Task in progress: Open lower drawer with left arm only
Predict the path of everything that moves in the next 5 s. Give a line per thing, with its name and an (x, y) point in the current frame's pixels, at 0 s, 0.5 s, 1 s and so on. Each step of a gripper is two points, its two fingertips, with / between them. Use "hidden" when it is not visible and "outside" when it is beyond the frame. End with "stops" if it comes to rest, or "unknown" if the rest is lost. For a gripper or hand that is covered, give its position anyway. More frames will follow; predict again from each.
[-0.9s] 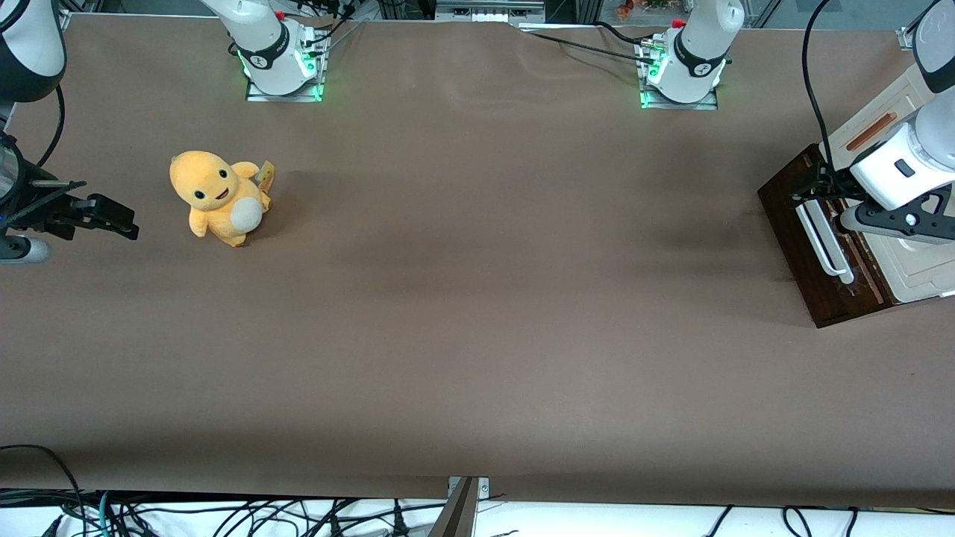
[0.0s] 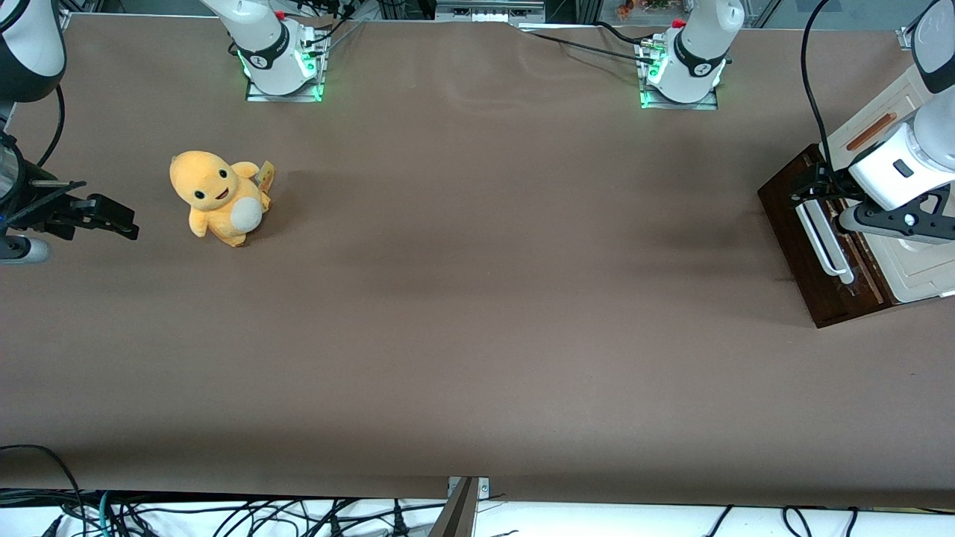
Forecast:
gripper: (792, 203)/(850, 213) (792, 204)/(850, 212) (791, 204)/(849, 212) (790, 204)/(848, 213) (760, 224)/(813, 223) (718, 256)/(765, 244) (759, 262)/(802, 246) (789, 256)/(831, 242) (808, 247)/(833, 241) (820, 242)/(830, 240) (804, 246)/(813, 244)

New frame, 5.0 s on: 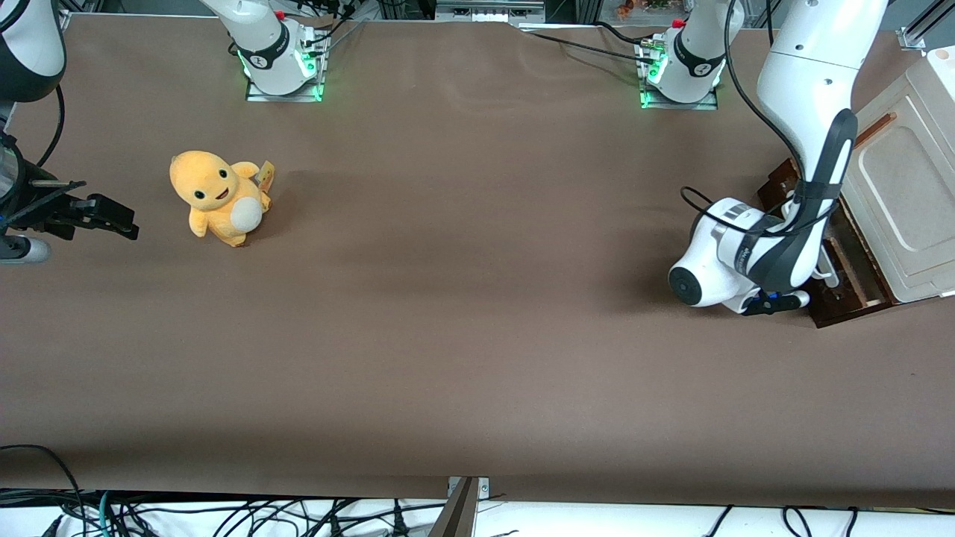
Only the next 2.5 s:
dark wooden drawer with white handle: (843, 239) (832, 240) (821, 241) stops
gripper: (804, 246)/(814, 244) (779, 252)/(788, 250) (764, 260)/(797, 252) (736, 278)/(788, 267) (785, 255)/(839, 252) (804, 184)/(865, 191)

